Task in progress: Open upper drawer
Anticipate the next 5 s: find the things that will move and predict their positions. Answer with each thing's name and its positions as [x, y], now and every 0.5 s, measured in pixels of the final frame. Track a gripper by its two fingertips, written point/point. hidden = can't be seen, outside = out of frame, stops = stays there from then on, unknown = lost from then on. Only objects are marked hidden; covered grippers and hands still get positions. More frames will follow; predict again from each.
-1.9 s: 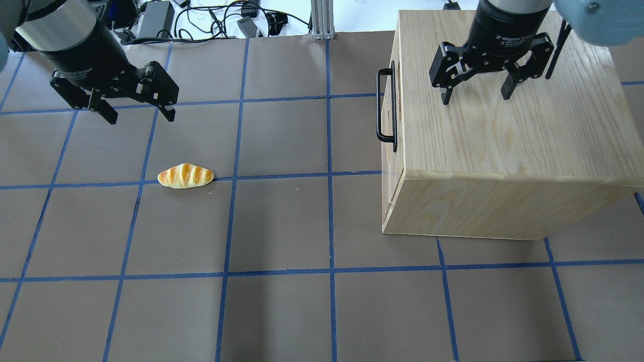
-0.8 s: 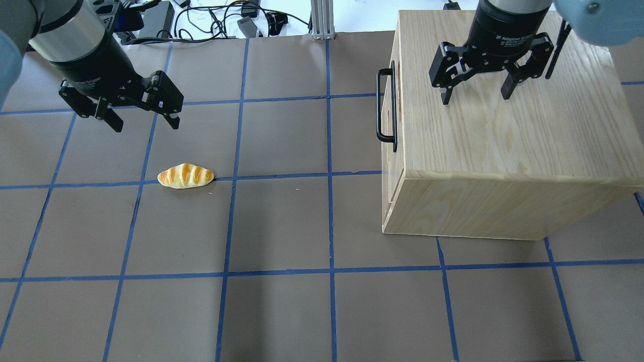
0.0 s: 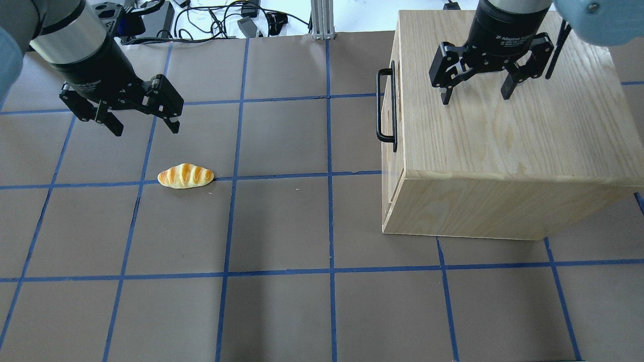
robot's left gripper: [124, 132]/[176, 130] [131, 134]/[182, 132] [142, 127]/[192, 123] [192, 118]/[241, 111] [253, 118]/[299, 103] [301, 107]/[344, 88] [327, 113]/[368, 93] [341, 118]/[384, 99] [346, 122]/[387, 105] [345, 125]/[386, 107] [345, 128]/[386, 110]

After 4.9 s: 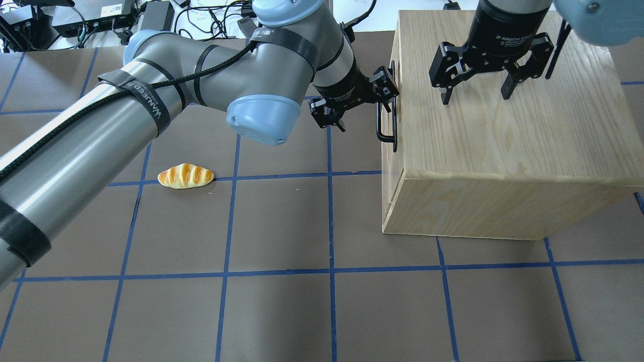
wooden drawer with black handle: [487, 111] [487, 111] [487, 111] [485, 111] [481, 111] [473, 111] [463, 111] [453, 111] [444, 111] [437, 111] [430, 111]
robot's left gripper: [345, 128]/[386, 110] [345, 129]/[386, 113] [345, 129]/[385, 112] [342, 128]/[383, 112] [336, 126]/[376, 111] [329, 121]/[370, 106] [320, 119]/[360, 103] [308, 117]/[348, 101] [299, 117]/[339, 101] [292, 114]/[332, 99] [284, 110]/[325, 98]

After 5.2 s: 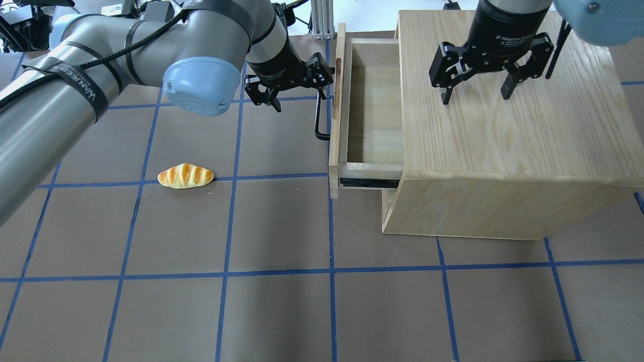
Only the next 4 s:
wooden drawer with black handle: [427, 111] [419, 111] [413, 111] [407, 111] stops
robot's left gripper: [281, 108]/[322, 97] [274, 105]/[314, 94] [269, 105]/[310, 95] [263, 105]/[304, 96] [259, 104]/[299, 95] [255, 105]/[297, 97] [220, 84]/[268, 77] [148, 84]/[198, 79] [126, 100]/[177, 98]

